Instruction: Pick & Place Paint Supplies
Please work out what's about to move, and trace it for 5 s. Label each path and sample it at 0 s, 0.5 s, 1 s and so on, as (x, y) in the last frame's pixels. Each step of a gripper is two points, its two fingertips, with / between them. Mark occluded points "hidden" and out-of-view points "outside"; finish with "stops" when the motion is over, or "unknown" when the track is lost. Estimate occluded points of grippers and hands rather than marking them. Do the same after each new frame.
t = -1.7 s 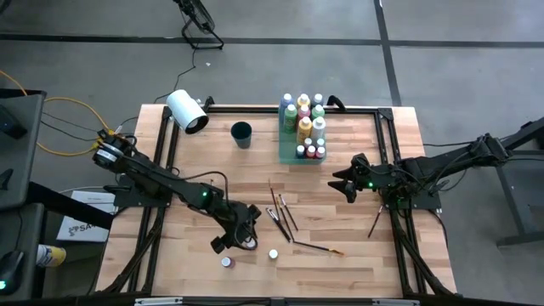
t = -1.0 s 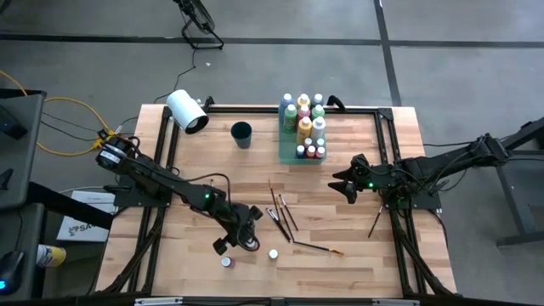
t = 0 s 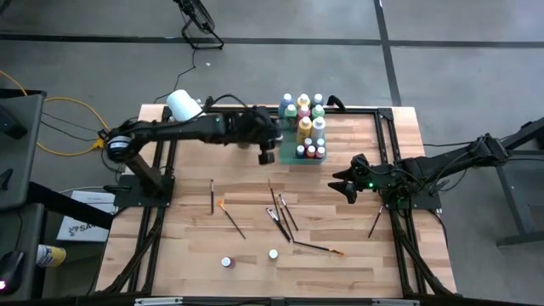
small red paint bottle with white cap: (278, 128) (284, 134) (291, 141) (296, 144) stops
robot's left gripper: (280, 133)/(280, 140) (289, 129)/(289, 135) (295, 137)/(295, 143) (299, 139)/(299, 145) (301, 141)/(301, 147) (302, 138)/(301, 148) (293, 141)/(290, 152) (264, 188)/(257, 198) (268, 225)/(260, 235) (270, 248)/(260, 257) (277, 241)/(269, 251)

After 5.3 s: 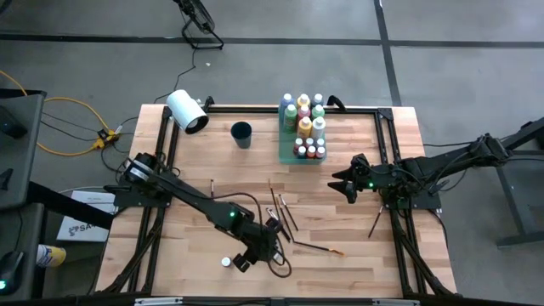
small olive paint bottle with white cap: (276, 257) hidden hidden hidden hidden (287, 147) (289, 150) stops
robot's left gripper: (275, 249)/(267, 259) (280, 250)/(272, 261) (277, 254)/(273, 260) (286, 216)/(282, 223) (282, 144)/(283, 152) (289, 140)/(289, 146) (292, 149)/(292, 155) (291, 148)/(291, 154) (291, 149)/(291, 155) (297, 144)/(295, 160) (282, 157)/(278, 175)

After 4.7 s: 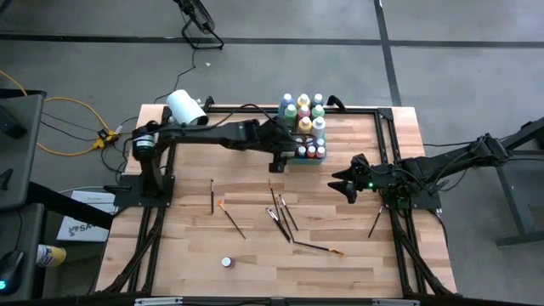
robot's left gripper: (293, 139)/(292, 156) (270, 180)/(262, 196) (234, 229)/(218, 240) (226, 254)/(209, 264) (232, 255)/(216, 267) (234, 258)/(221, 268) (231, 261)/(225, 266) (232, 260)/(224, 267) stops

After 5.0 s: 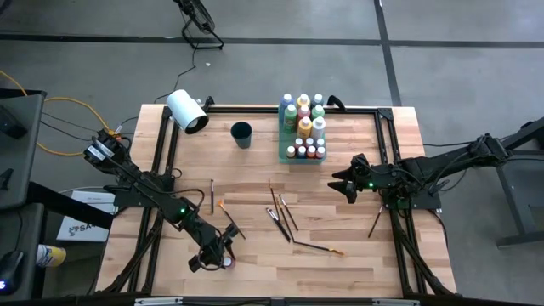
small maroon paint bottle with white cap: (228, 263) (231, 258) (255, 217) (272, 156) (282, 135) (291, 139) stops
robot's left gripper: (235, 261)/(226, 269) (232, 264)/(227, 269) (264, 224)/(260, 231) (279, 139)/(280, 146) (290, 125)/(291, 132) (293, 135)/(294, 141) (295, 138)/(295, 144) (295, 138)/(295, 149) (294, 133)/(294, 145) (278, 130)/(277, 141) (253, 137)/(253, 137)

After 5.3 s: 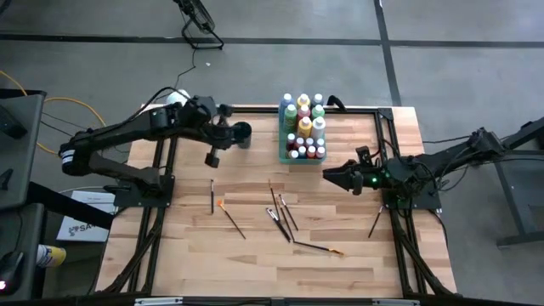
long black paintbrush with orange bristles: (319, 247) (319, 247) (319, 247) (319, 247) (319, 247) (319, 247) (319, 247) (319, 247) (317, 245) (309, 237) (286, 219)
thin paintbrush with small orange tip: (286, 218) (286, 218) (286, 218) (286, 218) (286, 218) (286, 218) (286, 218) (286, 218) (286, 211) (287, 201) (287, 201)
short black paintbrush with silver ferrule: (288, 212) (288, 212) (288, 212) (288, 212) (288, 212) (288, 212) (288, 212) (288, 212) (293, 208) (303, 198) (307, 193)
robot's left gripper: (243, 140)/(243, 140) (221, 158)/(221, 158) (217, 161)/(217, 161) (217, 161)/(217, 161) (217, 161)/(217, 161) (217, 161)/(217, 161) (217, 161)/(217, 161) (217, 161)/(217, 161) (217, 161)/(217, 161) (218, 160)/(217, 160) (226, 142)/(224, 158)
robot's right gripper: (322, 177)/(322, 173) (320, 237)/(329, 232) (339, 276)/(350, 267) (341, 262)/(348, 250) (341, 258)/(346, 245) (339, 260)/(344, 247) (337, 261)/(342, 248) (336, 258)/(340, 249) (338, 256)/(338, 255) (334, 258)/(334, 257) (300, 251)/(300, 251)

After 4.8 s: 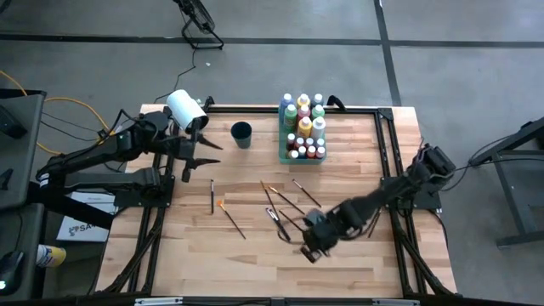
long black paintbrush with orange bristles: (300, 229) (266, 206) (248, 178) (244, 167) (243, 167) (242, 163) (238, 147) (239, 128) (243, 120) (247, 120) (246, 125)
robot's left gripper: (223, 149)/(221, 159) (231, 150)/(228, 164) (245, 172)/(240, 179) (255, 171)/(251, 175) (254, 174)/(253, 174) (253, 168)/(253, 169) (246, 146)/(246, 147) (245, 120)/(245, 121) (250, 118)/(250, 119) stops
robot's right gripper: (318, 247)/(318, 246) (271, 237)/(271, 237) (256, 199)/(256, 199) (255, 193)/(255, 193) (254, 192)/(254, 192) (253, 193)/(256, 193) (271, 169)/(275, 167) (283, 149)/(288, 146) (283, 148)/(288, 145) (283, 151)/(288, 148) (283, 153)/(289, 150)

